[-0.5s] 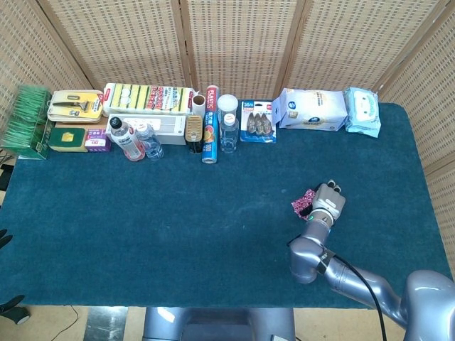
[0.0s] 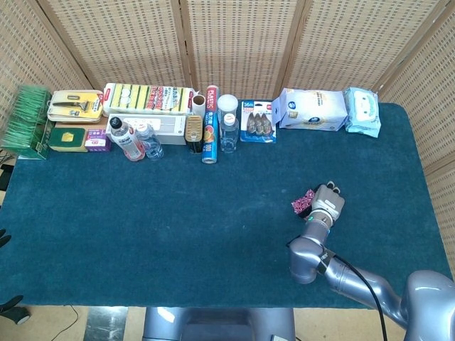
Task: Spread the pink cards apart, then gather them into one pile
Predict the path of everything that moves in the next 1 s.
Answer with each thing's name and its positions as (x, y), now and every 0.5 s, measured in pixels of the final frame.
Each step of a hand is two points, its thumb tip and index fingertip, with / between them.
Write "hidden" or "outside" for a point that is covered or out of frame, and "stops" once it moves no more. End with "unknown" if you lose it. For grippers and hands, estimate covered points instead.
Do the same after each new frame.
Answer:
right robot hand: (299, 215)/(316, 189) (296, 215)/(312, 189) (290, 210)/(299, 178)

